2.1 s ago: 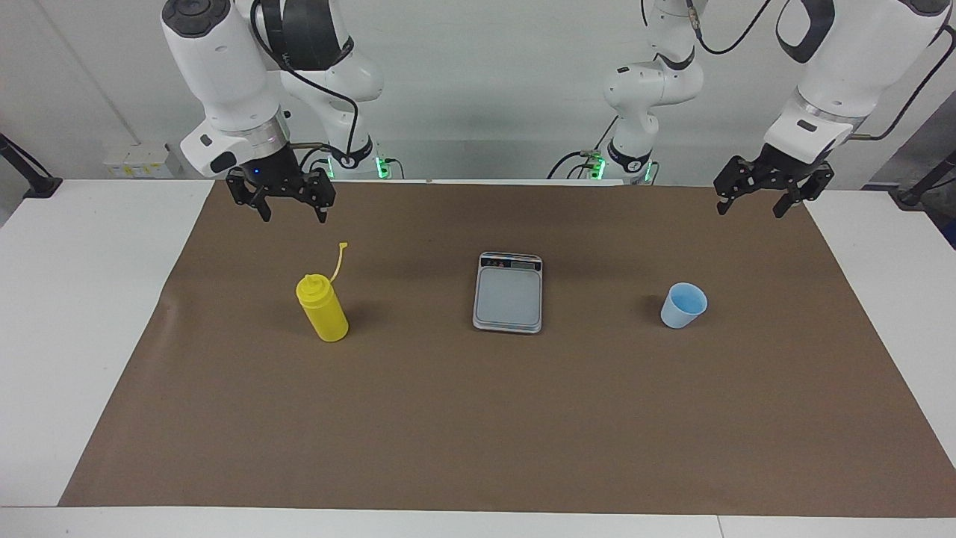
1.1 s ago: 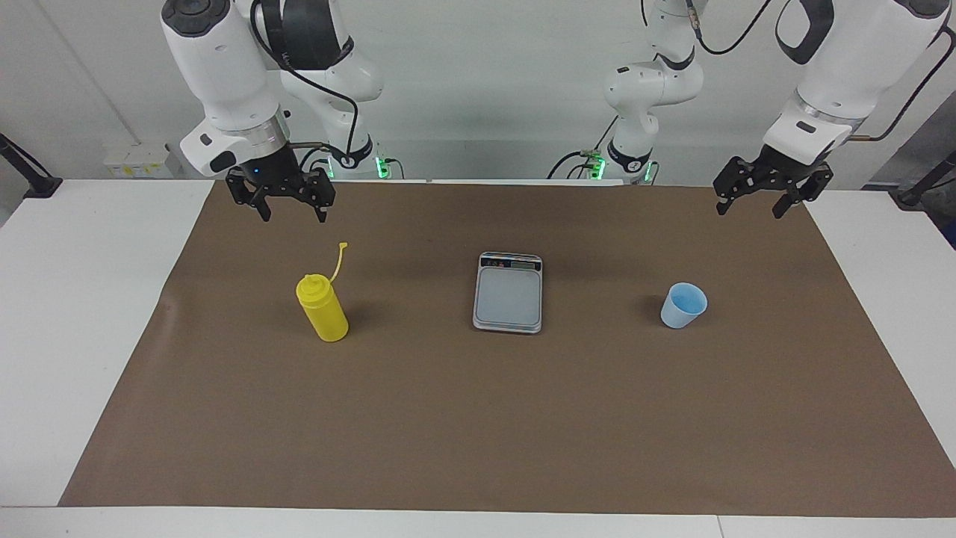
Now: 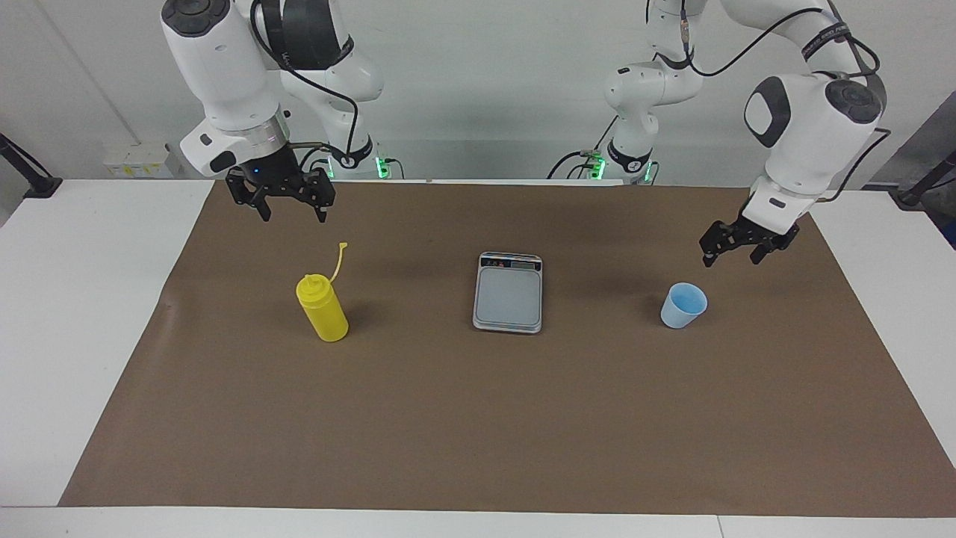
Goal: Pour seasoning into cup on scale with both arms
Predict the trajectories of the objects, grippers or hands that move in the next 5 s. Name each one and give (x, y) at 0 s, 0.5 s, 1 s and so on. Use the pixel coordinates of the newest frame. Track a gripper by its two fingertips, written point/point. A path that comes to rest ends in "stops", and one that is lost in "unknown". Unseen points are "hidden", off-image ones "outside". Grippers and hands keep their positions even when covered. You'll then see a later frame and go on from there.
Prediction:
light blue cup: (683, 305) (683, 305) (683, 305) (685, 304) (694, 297) (661, 276) (564, 272) (516, 279) (508, 285) stops
robot's left gripper: (712, 262)/(756, 258) (697, 297)/(735, 289) (688, 307)/(722, 298) (696, 309)/(702, 307) (715, 298)/(716, 297) (676, 277)/(678, 277) (575, 275)/(576, 275) (528, 282)/(530, 282) (521, 287)/(523, 287) stops
robot's right gripper: (269, 217)/(321, 219) (269, 217)/(321, 219) (269, 217)/(321, 219) (269, 217)/(321, 219) (269, 217)/(321, 219) (269, 217)/(321, 219) (267, 218)/(320, 219) (267, 219)/(320, 220) (268, 222)/(320, 223) (265, 225)/(318, 221) (251, 232)/(304, 218)

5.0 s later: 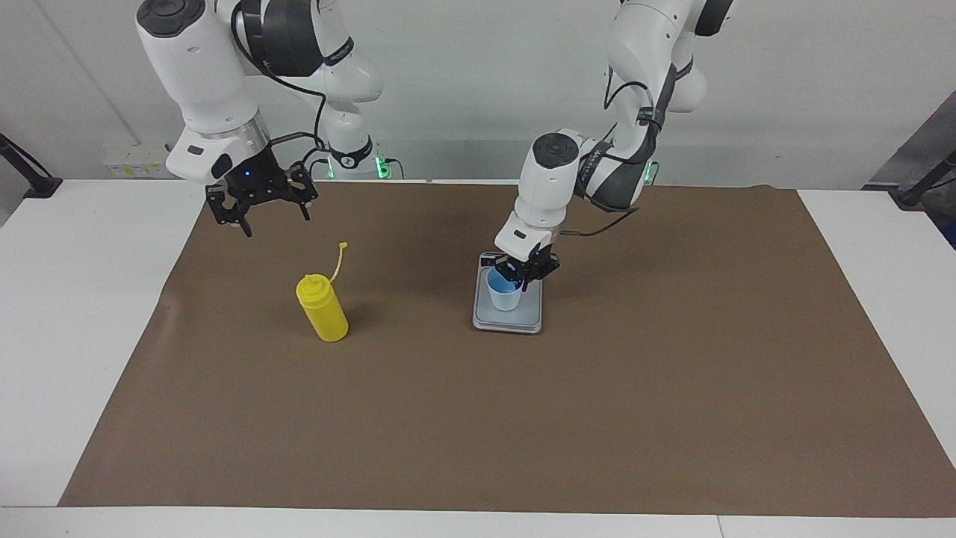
yellow squeeze bottle: (323, 308) (323, 308) (323, 308) (323, 308) (327, 309) (335, 310) (344, 311) (358, 314) (366, 313) (376, 305) (397, 292)
robot's left gripper: (519, 291)/(522, 291) (519, 292)/(555, 288) (595, 278)/(640, 272) (686, 245)/(737, 243) (722, 216)/(774, 216) (724, 212)/(776, 212) (716, 211)/(767, 211) stops
robot's right gripper: (251, 232)/(304, 218) (237, 268)/(281, 239) (243, 298)/(275, 261) (267, 318)/(292, 280) (303, 330)/(328, 294) (316, 332)/(341, 297) (333, 337)/(359, 303) (359, 337)/(375, 316) (373, 336)/(385, 318) (377, 327)/(384, 311) (396, 313)/(401, 297)

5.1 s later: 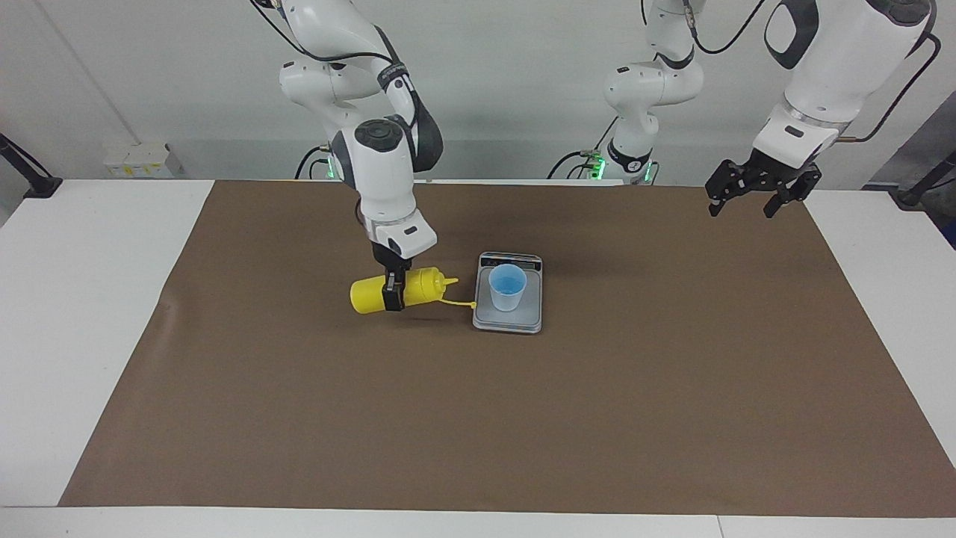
yellow squeeze bottle: (400, 290) (411, 285) (426, 280) (440, 276) (450, 276) (448, 277) (441, 284) (421, 287) (395, 291) (360, 296) (324, 302)
robot's right gripper: (398, 311)/(402, 296) (410, 303)/(409, 289) (424, 301)/(420, 287) (439, 296)/(433, 283) (450, 298)/(441, 286) (450, 298)/(441, 286) (441, 305)/(434, 292) (416, 308)/(417, 293) (393, 312)/(401, 295) (359, 321)/(368, 302) (320, 327)/(332, 307)

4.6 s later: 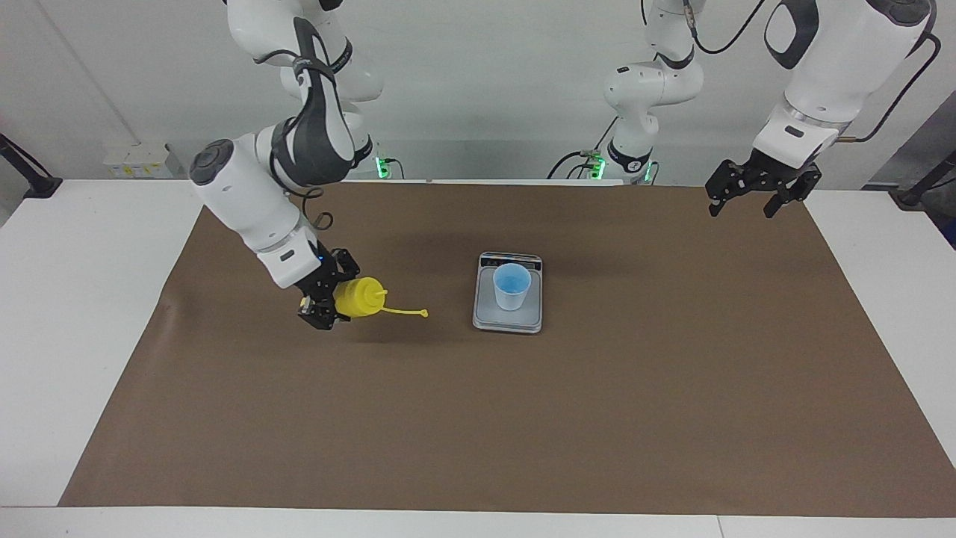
yellow squeeze bottle: (350, 297) (314, 303) (334, 305) (345, 306) (346, 304) (342, 300) stops
robot's right gripper: (346, 323)/(355, 304) (321, 327)/(332, 308) (341, 328)/(353, 310) (356, 326)/(368, 310) (344, 329)/(368, 297) (333, 324)/(360, 292) (307, 313)/(328, 282) (272, 309)/(292, 277) (289, 290)/(317, 256) (308, 257)/(351, 230) (294, 227)/(349, 220)

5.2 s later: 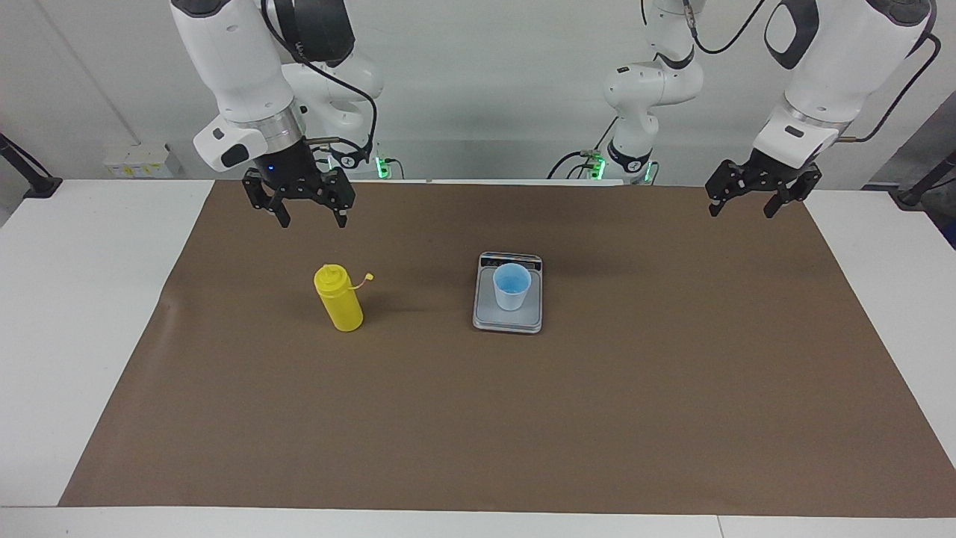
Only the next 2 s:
robot's right gripper: (289, 223)/(341, 223) (287, 212)/(337, 215) (276, 214)/(327, 218) (266, 214)/(317, 220) (264, 214)/(316, 220)

